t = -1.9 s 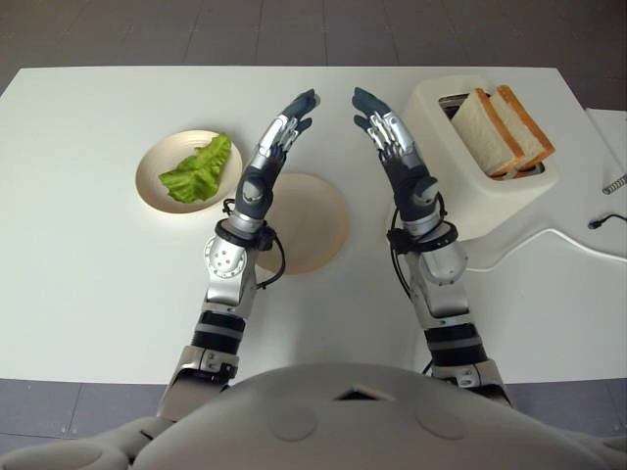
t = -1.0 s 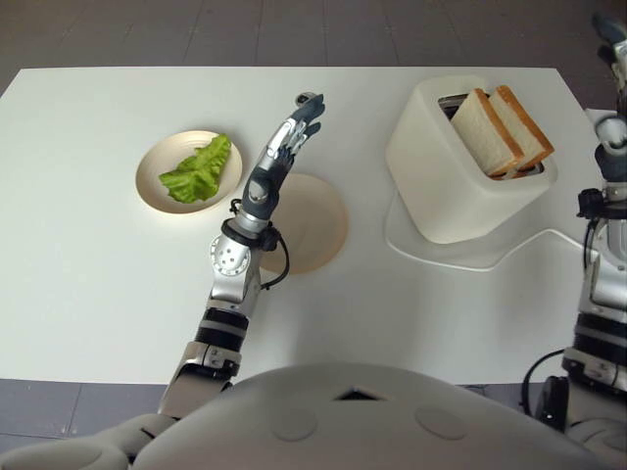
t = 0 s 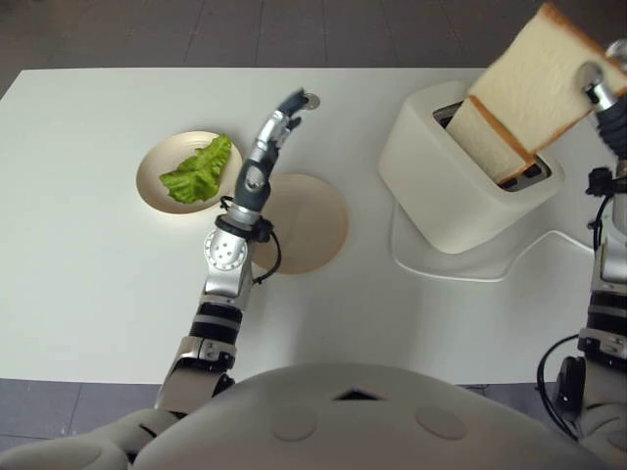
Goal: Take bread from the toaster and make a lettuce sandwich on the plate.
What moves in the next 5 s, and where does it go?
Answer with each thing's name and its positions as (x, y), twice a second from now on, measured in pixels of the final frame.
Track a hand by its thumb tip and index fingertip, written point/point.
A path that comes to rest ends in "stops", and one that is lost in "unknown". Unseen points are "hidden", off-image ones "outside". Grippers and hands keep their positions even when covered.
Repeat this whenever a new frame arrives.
white bread slice: (545, 79) (445, 136) (346, 192) (279, 216) (282, 218) stops
white bread slice: (489, 143) (489, 143) (489, 143) (489, 143) (489, 143) (489, 143) (489, 143) (489, 143) (485, 143) (506, 69) (442, 98)
green lettuce leaf: (198, 172) (200, 172) (202, 171) (222, 169) (274, 179) (306, 212) stops
left robot hand: (254, 176)/(302, 91) (235, 171)/(262, 110) (217, 166)/(223, 129) (225, 164)/(219, 130) (277, 187)/(282, 136) (313, 224)/(325, 185) (306, 237)/(315, 180) (286, 218)/(296, 152) (279, 214)/(292, 143) (265, 195)/(272, 121) (253, 211)/(282, 135)
right robot hand: (586, 70)/(613, 47) (481, 125)/(492, 91) (377, 180)/(371, 136) (333, 205)/(311, 135) (363, 187)/(346, 85) (377, 177)/(356, 76) (398, 174)/(378, 78) (471, 171)/(466, 104) (491, 173)/(498, 117) (543, 75)/(564, 42) (481, 88)/(499, 65)

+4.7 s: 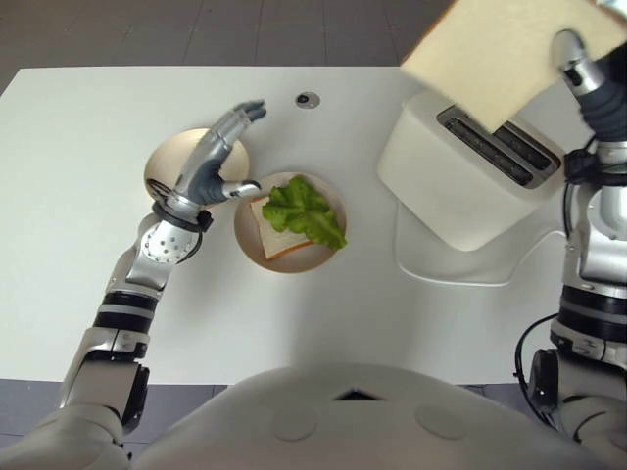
white bread slice: (286, 222) (287, 221) (288, 218) (291, 205) (295, 179) (295, 189) (294, 194) stops
white bread slice: (514, 39) (393, 137) (295, 214) (292, 211) (290, 227) (290, 231) (292, 228) (292, 222) (293, 216) stops
green lettuce leaf: (303, 212) (303, 211) (304, 209) (302, 200) (293, 189) (293, 195) stops
beige round plate: (290, 222) (290, 221) (290, 219) (291, 210) (291, 191) (292, 202) (292, 209) stops
left robot hand: (260, 187)/(265, 112) (249, 226)/(294, 151) (251, 263)/(322, 194) (293, 287)/(334, 237) (293, 290)/(329, 245) (276, 299)/(330, 250) (244, 299)/(326, 244) (215, 286)/(317, 227) (185, 272)/(307, 211) (176, 263)/(298, 205) (199, 258)/(290, 215)
right robot hand: (564, 36)/(591, 12) (425, 123)/(438, 100) (312, 192)/(314, 172) (310, 186)/(308, 163) (332, 154)/(305, 118) (345, 144)/(308, 113) (354, 142)/(312, 110) (378, 131)/(327, 90) (403, 120)/(342, 70) (408, 124)/(348, 75) (383, 148)/(339, 119)

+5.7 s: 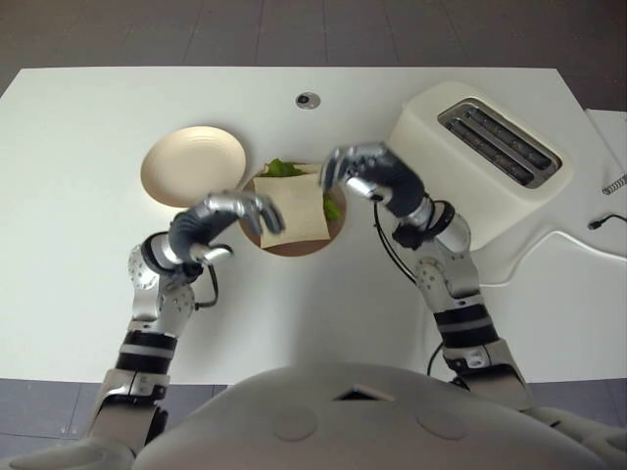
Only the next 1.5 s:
white bread slice: (294, 194) (297, 186) (307, 160) (310, 154)
white bread slice: (292, 210) (297, 191) (302, 158) (303, 151)
green lettuce leaf: (295, 193) (298, 181) (306, 154) (308, 148)
beige round plate: (292, 209) (297, 191) (306, 158) (308, 151)
left robot hand: (230, 252)/(277, 229) (278, 263)/(295, 250) (296, 214)/(296, 183) (92, 183)/(171, 79)
right robot hand: (349, 183)/(326, 180) (314, 288)/(303, 276) (310, 235)/(304, 219) (554, 166)/(451, 86)

